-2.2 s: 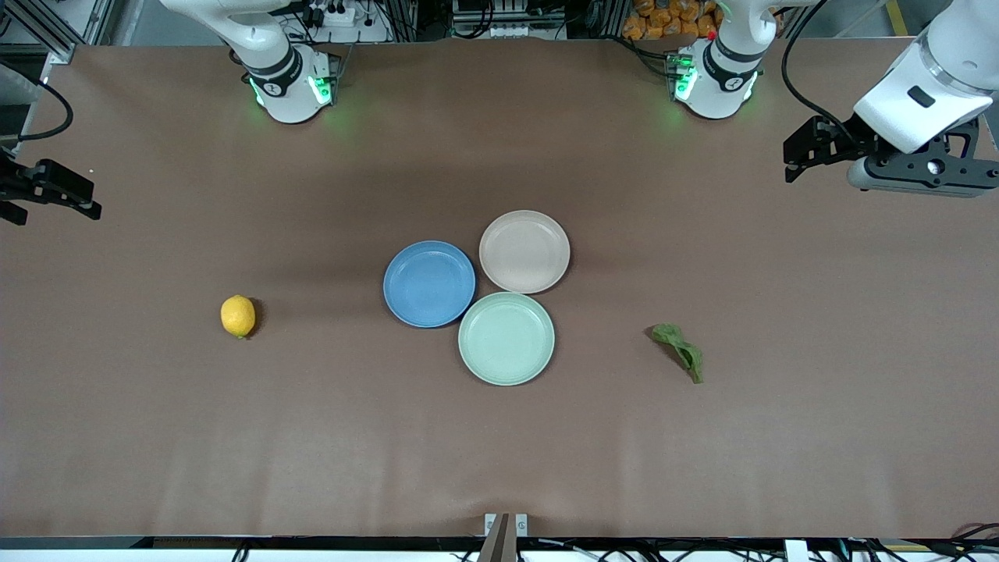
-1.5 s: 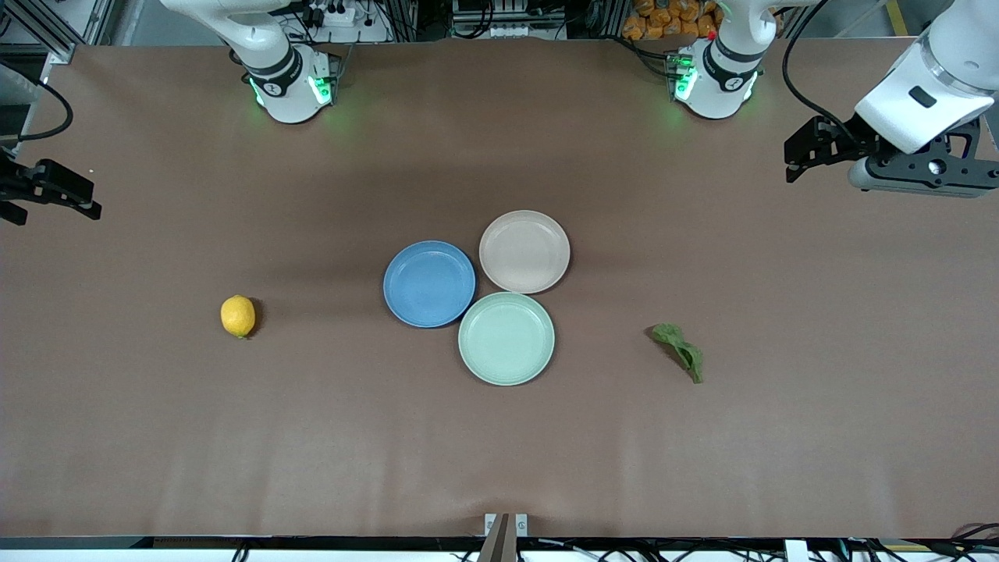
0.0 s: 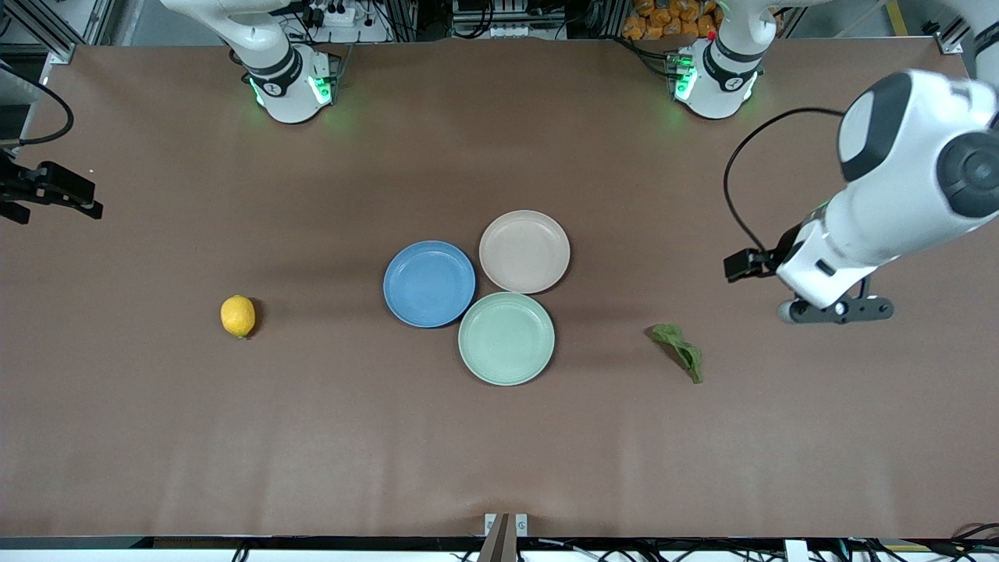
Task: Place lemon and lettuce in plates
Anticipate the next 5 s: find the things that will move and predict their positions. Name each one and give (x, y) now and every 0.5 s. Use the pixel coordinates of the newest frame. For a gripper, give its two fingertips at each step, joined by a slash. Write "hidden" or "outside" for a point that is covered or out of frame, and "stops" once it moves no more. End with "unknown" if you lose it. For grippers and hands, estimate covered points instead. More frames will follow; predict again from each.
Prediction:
robot's left gripper: (732, 277)/(787, 275) (713, 314)/(762, 304) (692, 330)/(736, 314) (686, 330)/(728, 311) (673, 338)/(712, 315) (671, 349)/(707, 325) (670, 352)/(705, 328) (667, 351)/(701, 328) (663, 354)/(697, 331) stops
robot's right gripper: (32, 218)/(99, 213) (86, 243)/(146, 237) (127, 286)/(181, 280) (162, 302)/(211, 296) (183, 308)/(229, 303) (202, 315)/(245, 311) (207, 318)/(249, 313) (216, 321)/(256, 317) (217, 322)/(257, 319) (221, 322)/(261, 319) (229, 323)/(259, 321)

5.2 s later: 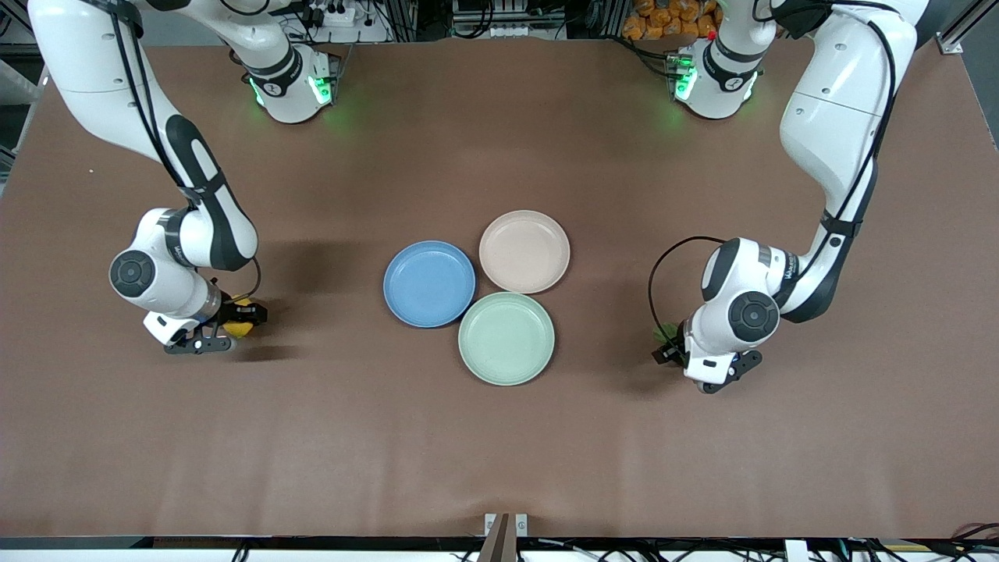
yellow lemon: (237, 315) (239, 315) (244, 316) (254, 318) (271, 318) (326, 308) (381, 297) (406, 291) (417, 288) (423, 287) (425, 287)
green lettuce leaf: (679, 350) (681, 350) (682, 350) hidden hidden hidden (553, 272) (537, 257) (530, 251) stops
robot's left gripper: (661, 354)/(692, 333) (672, 347)/(679, 342) (672, 348)/(673, 348) (643, 341)/(644, 341) (609, 314)/(610, 313) (577, 288)/(578, 288) (558, 265)/(559, 265) (543, 248)/(544, 248) (530, 242)/(543, 238) (522, 255)/(560, 241) (568, 299)/(608, 283)
robot's right gripper: (232, 324)/(257, 322) (233, 324)/(257, 322) (236, 324)/(260, 321) (236, 324)/(260, 322) (265, 326)/(289, 325) (320, 320)/(345, 317) (370, 302)/(395, 298) (393, 293)/(418, 290) (414, 291)/(439, 289) (416, 293)/(440, 291) (407, 293)/(445, 290)

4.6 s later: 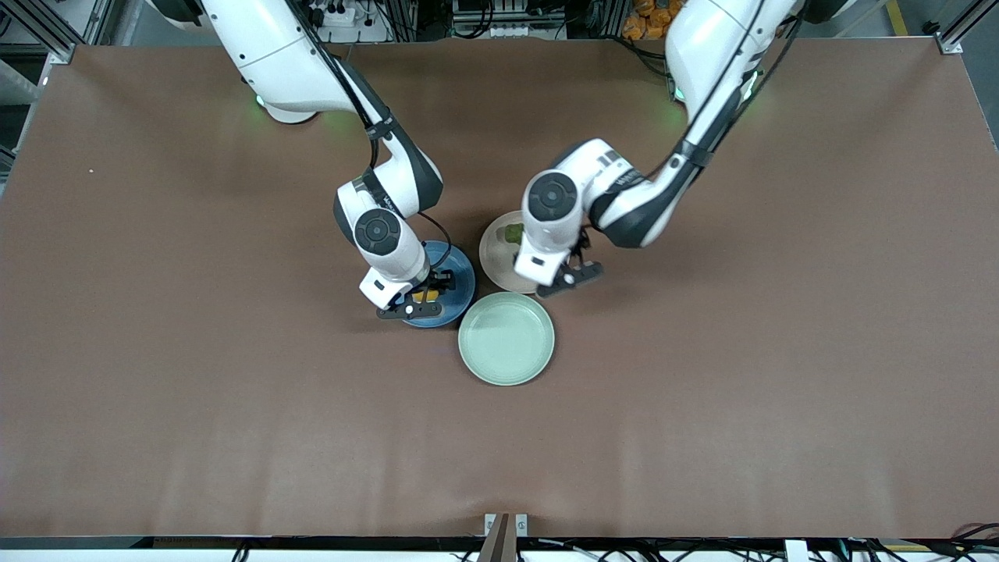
robot's left gripper: (532, 270)/(571, 255) (580, 306)/(621, 292) (619, 323)/(663, 314) (667, 323)/(714, 319) (678, 305)/(725, 302) (700, 284)/(748, 285) (712, 264)/(762, 263) (749, 251)/(803, 249) (770, 226)/(830, 228) (790, 200)/(855, 204) (814, 180)/(883, 183)
robot's right gripper: (416, 292)/(440, 290) (405, 294)/(445, 291) (396, 294)/(437, 293) (354, 296)/(397, 294) (297, 306)/(340, 301) (248, 306)/(292, 300) (205, 296)/(251, 291) (166, 279)/(213, 276) (129, 263)/(180, 261) (90, 245)/(147, 241) (48, 229)/(113, 225)

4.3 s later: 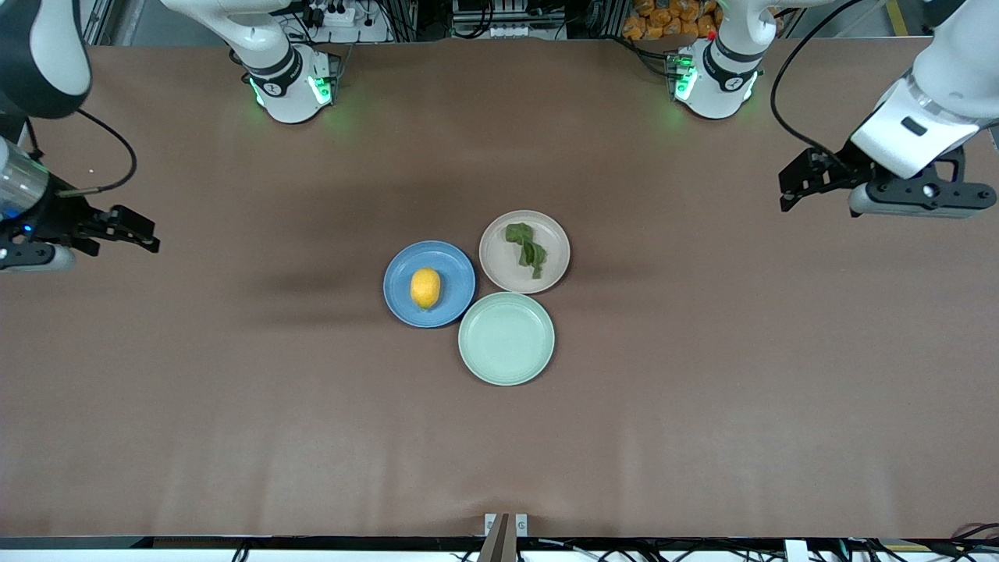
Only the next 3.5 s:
robot's left gripper: (784, 208)/(848, 213) (807, 186)/(874, 189) (824, 174)/(893, 176) stops
robot's right gripper: (102, 251)/(157, 248) (62, 234)/(124, 230) (38, 215)/(104, 211) (42, 219)/(107, 215) (37, 223)/(103, 219) (35, 227)/(101, 223) stops

